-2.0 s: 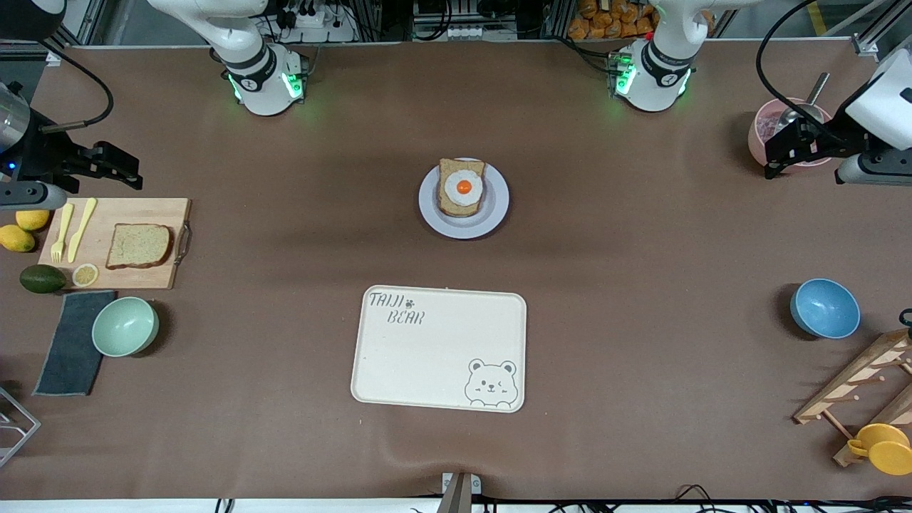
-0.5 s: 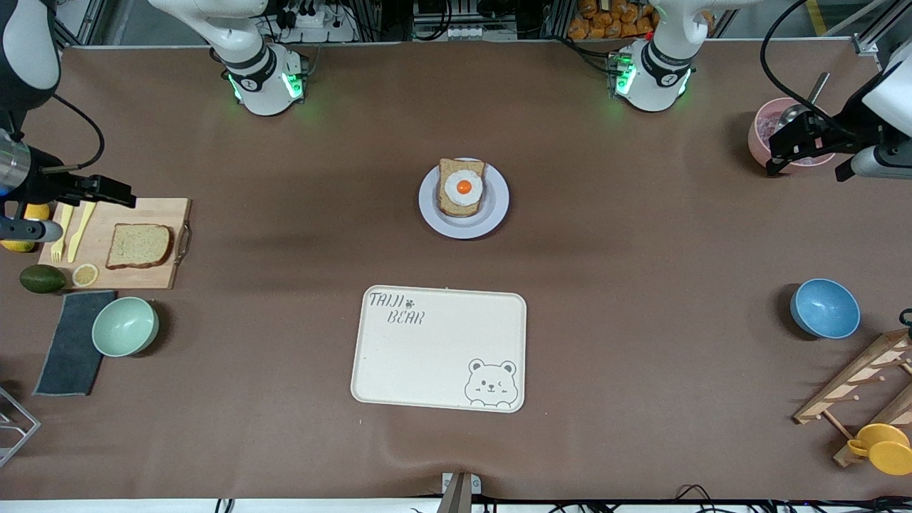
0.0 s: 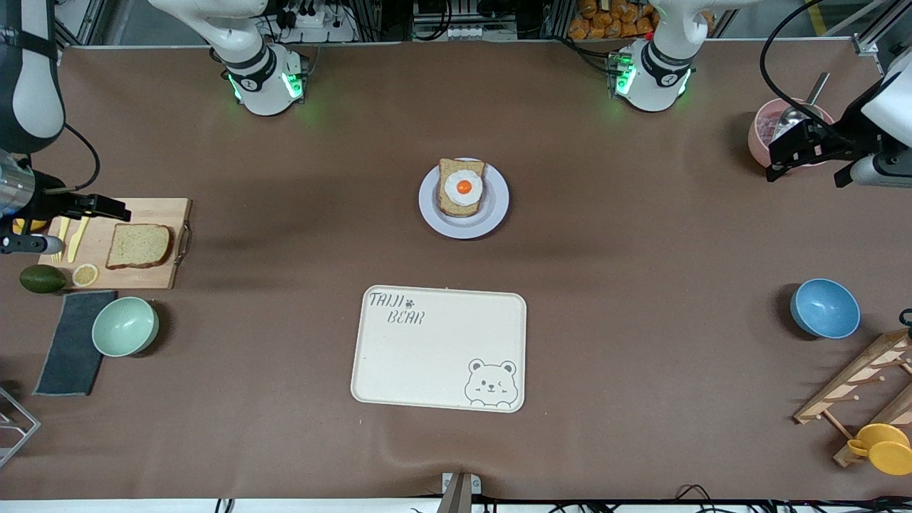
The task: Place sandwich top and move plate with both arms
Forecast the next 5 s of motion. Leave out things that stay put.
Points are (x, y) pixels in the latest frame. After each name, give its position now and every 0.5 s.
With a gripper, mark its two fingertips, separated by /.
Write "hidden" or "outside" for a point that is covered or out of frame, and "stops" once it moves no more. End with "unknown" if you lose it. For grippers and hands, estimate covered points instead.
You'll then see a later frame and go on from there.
plain bread slice: (140, 247) (140, 247) (140, 247) (140, 247) (140, 247) (140, 247) (140, 247) (148, 247) (162, 247) (212, 251) (288, 244)
robot's right gripper: (82, 215)/(127, 216) (77, 228)/(118, 227) (68, 243)/(106, 237) (89, 251)/(117, 243) (106, 252)/(125, 247) (107, 251)/(123, 247) (115, 252)/(119, 251) (121, 255)/(124, 254) (136, 252)/(138, 251) (183, 259)/(185, 258) (262, 250)/(265, 249)

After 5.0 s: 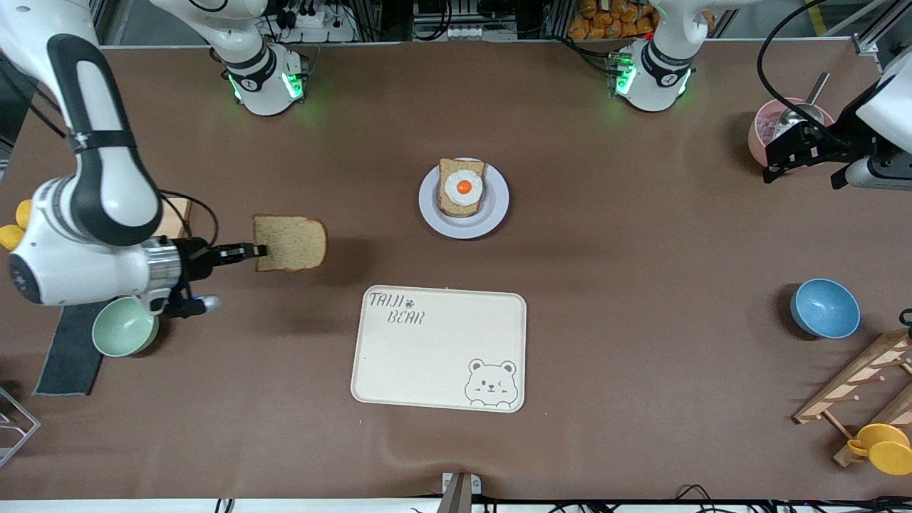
plain bread slice: (289, 244) (361, 237) (418, 216) (434, 205) (448, 195) (457, 188) stops
robot's left gripper: (767, 179)/(829, 184) (767, 179)/(829, 184) (767, 179)/(829, 184) (766, 179)/(828, 184) (766, 179)/(828, 184) (766, 179)/(828, 184) (762, 181)/(823, 186) (757, 181)/(817, 186) (718, 177)/(769, 185) (650, 164)/(687, 176) (608, 165)/(635, 182)
robot's right gripper: (263, 249)/(266, 249) (331, 244)/(334, 243) (391, 220)/(394, 220) (426, 201)/(429, 200) (432, 191)/(435, 190) (423, 192)/(448, 192) (393, 215)/(424, 219) (291, 247)/(329, 257) (206, 246)/(251, 252) (126, 231)/(178, 229) (102, 216)/(156, 212)

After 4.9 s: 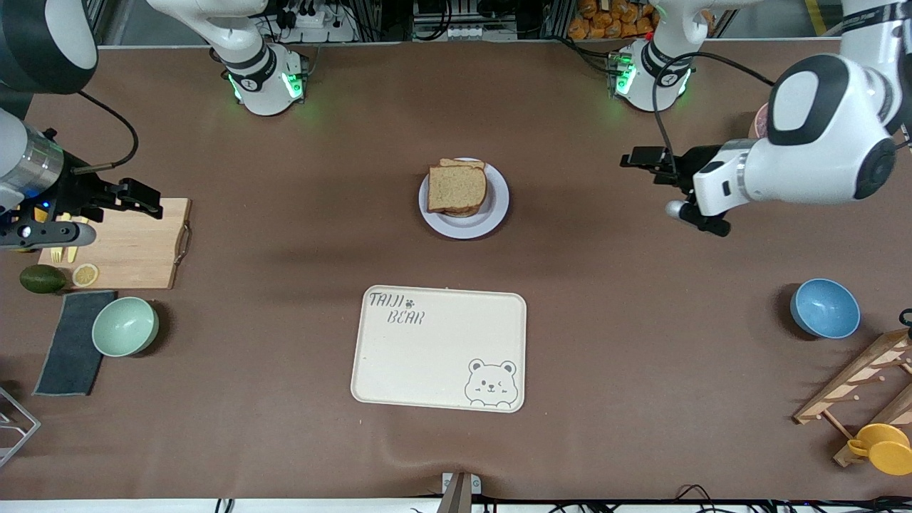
plain bread slice: (456, 188) (456, 188) (456, 188) (456, 188) (456, 188) (456, 188) (456, 188) (453, 187) (449, 190) (440, 214) (434, 260)
round white plate: (463, 198) (463, 198) (463, 198) (463, 198) (463, 198) (463, 198) (463, 198) (462, 197) (459, 199) (450, 221) (445, 264)
sandwich base bread slice: (460, 188) (460, 188) (460, 188) (460, 188) (460, 188) (460, 188) (460, 188) (459, 187) (454, 189) (443, 210) (435, 251)
robot's left gripper: (623, 162)/(654, 177) (565, 175)/(590, 192) (539, 181)/(557, 198) (502, 182)/(520, 198) (494, 182)/(510, 198) (492, 188)/(508, 205) (489, 191)/(503, 205) (490, 197)/(494, 200) (488, 199)/(489, 200) (481, 214)/(482, 215) (474, 246)/(475, 246)
robot's right gripper: (104, 217)/(159, 214) (97, 219)/(152, 214) (75, 212)/(132, 208) (70, 205)/(126, 201) (70, 204)/(126, 201) (70, 204)/(127, 201) (70, 204)/(126, 201) (74, 204)/(130, 200) stops

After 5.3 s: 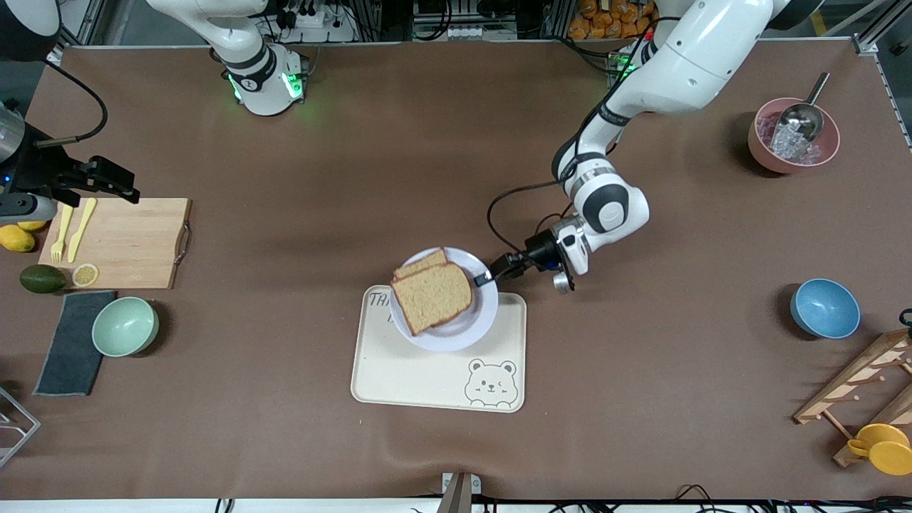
plain bread slice: (432, 298) (426, 318) (420, 338) stops
round white plate: (443, 299) (438, 319) (432, 338) stops
sandwich base bread slice: (432, 286) (426, 306) (421, 327) stops
robot's left gripper: (476, 283)/(476, 283) (474, 314)/(474, 314) (461, 323)/(462, 323) (459, 325)/(461, 325) (460, 330)/(472, 331) (478, 339)/(496, 336) (519, 351)/(544, 351) (579, 360)/(610, 367) (649, 341)/(679, 360) (683, 312)/(721, 329) (668, 261)/(717, 269)

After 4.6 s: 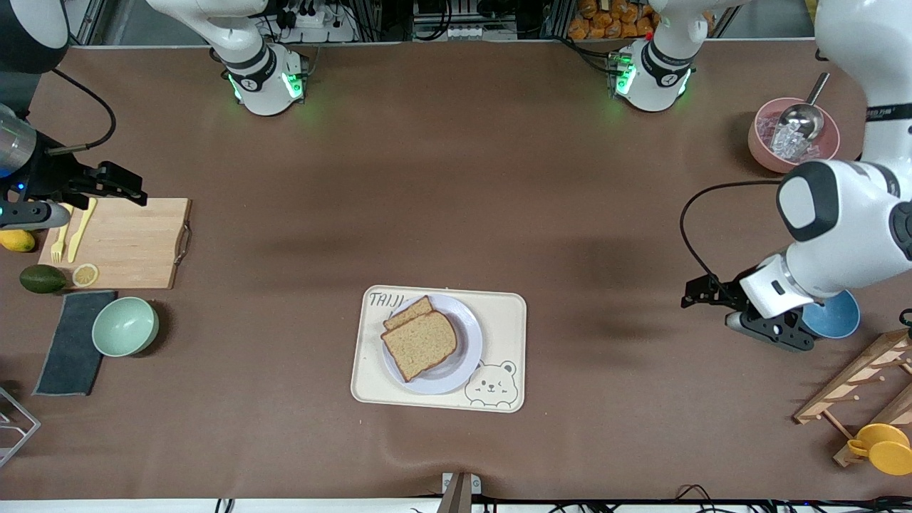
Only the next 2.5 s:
robot's left gripper: (684, 304)/(725, 319) (671, 245)/(722, 252) (711, 198)/(770, 203) (716, 182)/(774, 185) (722, 179)/(780, 179) (724, 179)/(782, 179)

